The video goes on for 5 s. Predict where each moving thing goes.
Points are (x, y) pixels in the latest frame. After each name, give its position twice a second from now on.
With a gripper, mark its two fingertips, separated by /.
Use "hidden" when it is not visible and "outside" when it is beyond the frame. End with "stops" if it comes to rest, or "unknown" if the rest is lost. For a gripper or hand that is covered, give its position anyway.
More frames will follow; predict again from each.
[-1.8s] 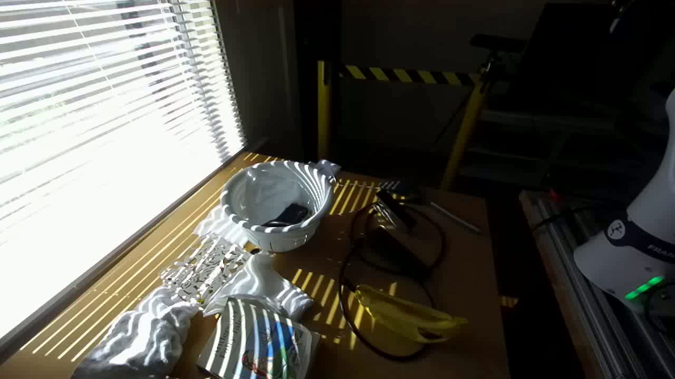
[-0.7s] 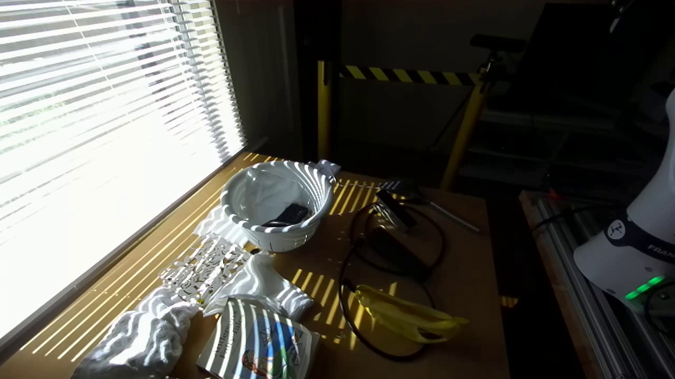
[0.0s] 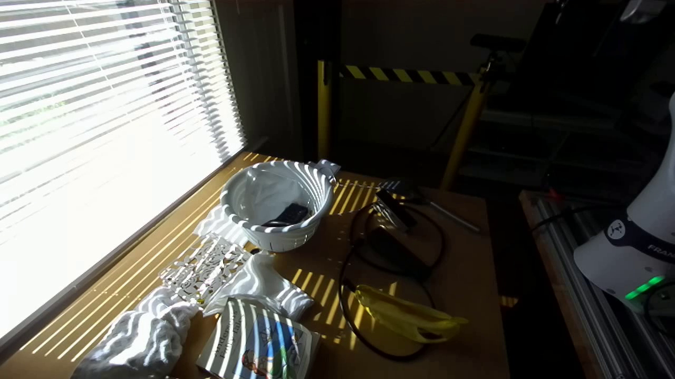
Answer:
gripper: (551, 51)/(593, 55) (472, 52)/(487, 57) (435, 55)/(439, 61) (435, 53)/(439, 58) (412, 51)/(425, 63) (353, 66)/(375, 76) (316, 101)/(333, 113) (312, 112)/(324, 128) (312, 131)/(323, 146) (297, 174)/(302, 192) (290, 190)/(294, 212)

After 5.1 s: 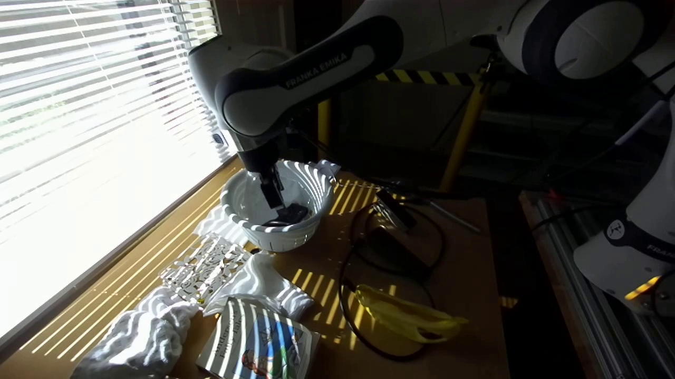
white plastic colander: (276, 205) (276, 205) (279, 206) (288, 207) (295, 207) stops
white paper napkin: (271, 197) (271, 197) (273, 200) (279, 203) (284, 205) (281, 204) (280, 203) (275, 201) (269, 214) (263, 228) (257, 243)
metal spoon: (268, 224) (268, 224) (272, 225) (285, 226) (292, 226) stops
black rectangular block: (291, 217) (291, 217) (297, 214) (307, 214) stops
gripper: (283, 190)/(286, 212) (272, 202)/(269, 226) (280, 214)/(281, 238) (296, 222)/(299, 237) (293, 219)/(294, 222) (284, 206)/(284, 207) (292, 195)/(292, 195) (294, 178)/(295, 178) (317, 187)/(317, 188) (301, 196)/(302, 197) (256, 218)/(257, 218)

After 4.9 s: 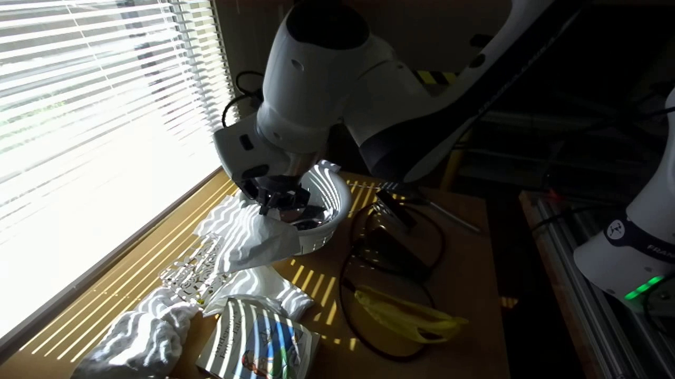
white paper napkin: (258, 238) (251, 258) (247, 296) (246, 315) (254, 303) (260, 296) stops
gripper: (263, 210)/(264, 210) (250, 227)/(250, 228) (252, 273)/(252, 274) (257, 285)/(258, 285) (278, 273)/(278, 273) (280, 272)/(294, 285) (249, 240)/(285, 269) (260, 191)/(289, 228) (298, 185)/(316, 219) (294, 192)/(300, 225) (307, 188)/(299, 211)

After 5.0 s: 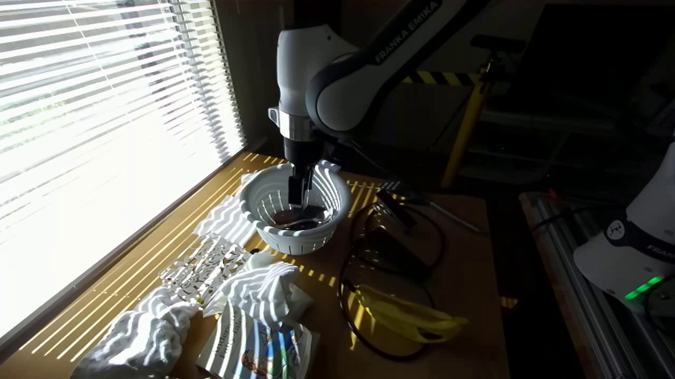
metal spoon: (292, 226) (292, 226) (292, 228) (294, 228) (299, 228) (295, 221) (280, 197) (268, 185) (262, 220) (276, 265) (282, 281)
gripper: (307, 188)/(299, 211) (308, 204)/(292, 221) (300, 217)/(279, 235) (313, 219)/(290, 240) (320, 224)/(302, 239) (306, 225)/(301, 229) (277, 193)/(276, 194) (259, 169)/(258, 169) (238, 208)/(237, 209) (265, 271)/(266, 273) (280, 277)/(281, 278)

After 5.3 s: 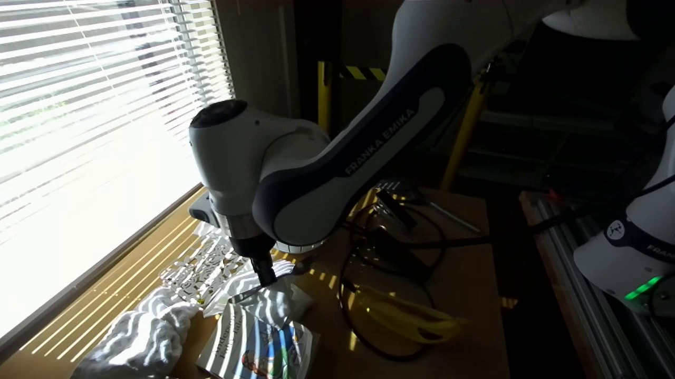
metal spoon: (272, 283) (278, 294) (286, 308) stops
gripper: (267, 280)/(268, 281) (260, 282)/(264, 295) (214, 220)/(214, 255) (276, 167)/(265, 192) (308, 177)/(289, 190) (315, 201)/(293, 214) (313, 207)/(291, 222) (303, 218)/(281, 236) (308, 221)/(286, 238) (302, 225)/(291, 234) (292, 226)/(292, 226)

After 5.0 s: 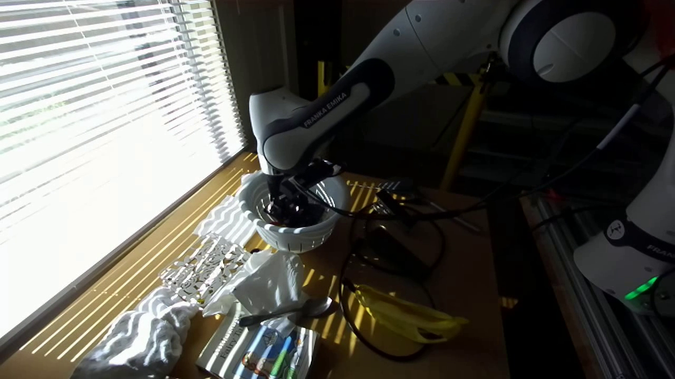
gripper: (292, 226)/(292, 226) (271, 208)/(271, 208) (276, 206)/(275, 207) (300, 213)/(287, 224) (325, 211)/(301, 228) (320, 223)/(301, 234) (314, 228)/(310, 230) (288, 204)/(288, 204) (280, 189)/(278, 190) (296, 188)/(279, 196) (299, 190)/(272, 202)

